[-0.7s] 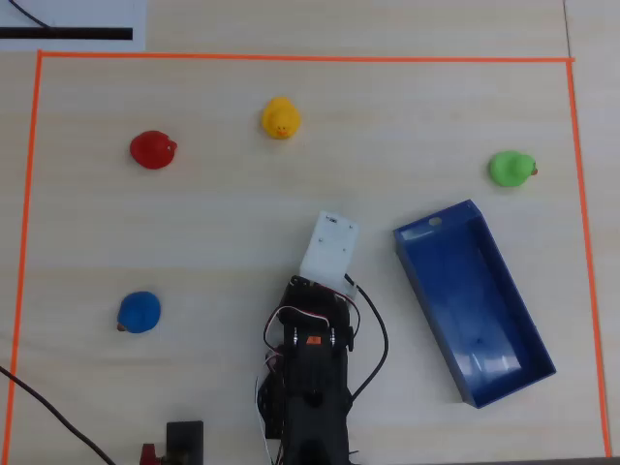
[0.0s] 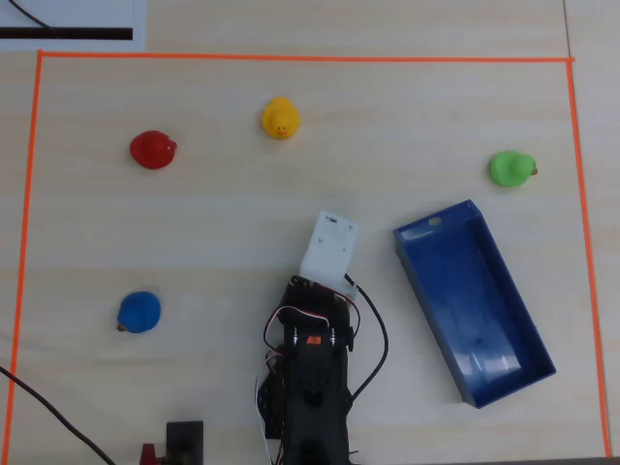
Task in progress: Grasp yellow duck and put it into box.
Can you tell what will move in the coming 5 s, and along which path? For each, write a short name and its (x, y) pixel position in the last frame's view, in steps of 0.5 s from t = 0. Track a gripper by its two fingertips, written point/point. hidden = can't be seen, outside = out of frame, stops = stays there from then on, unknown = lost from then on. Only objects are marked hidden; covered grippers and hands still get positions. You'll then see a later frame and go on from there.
gripper: (311, 286)/(309, 285) (311, 286)/(309, 285) (311, 286)/(309, 285) (311, 286)/(309, 285) (311, 286)/(309, 285) (311, 286)/(311, 286) (314, 223)/(301, 219) (328, 160)/(284, 149) (309, 153)/(263, 145) (306, 130)/(262, 119) (305, 127)/(263, 115)

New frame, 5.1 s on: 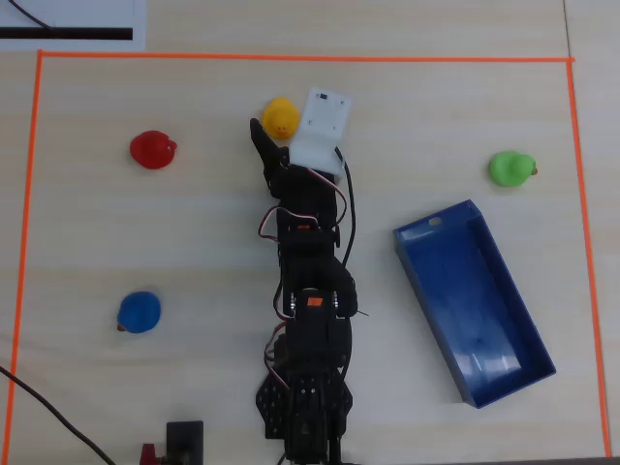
yellow rubber duck: (281, 117) (281, 117) (281, 117) (288, 118) (315, 123) hidden hidden hidden hidden hidden hidden
gripper: (302, 129)/(261, 117) (299, 115)/(258, 103) (299, 119)/(259, 107) (297, 115)/(280, 109) (354, 114)/(346, 110) (546, 235)/(540, 226) (501, 282)/(495, 274) (478, 280)/(472, 273) (480, 280)/(465, 261) (486, 284)/(455, 244) (483, 253)/(443, 199)

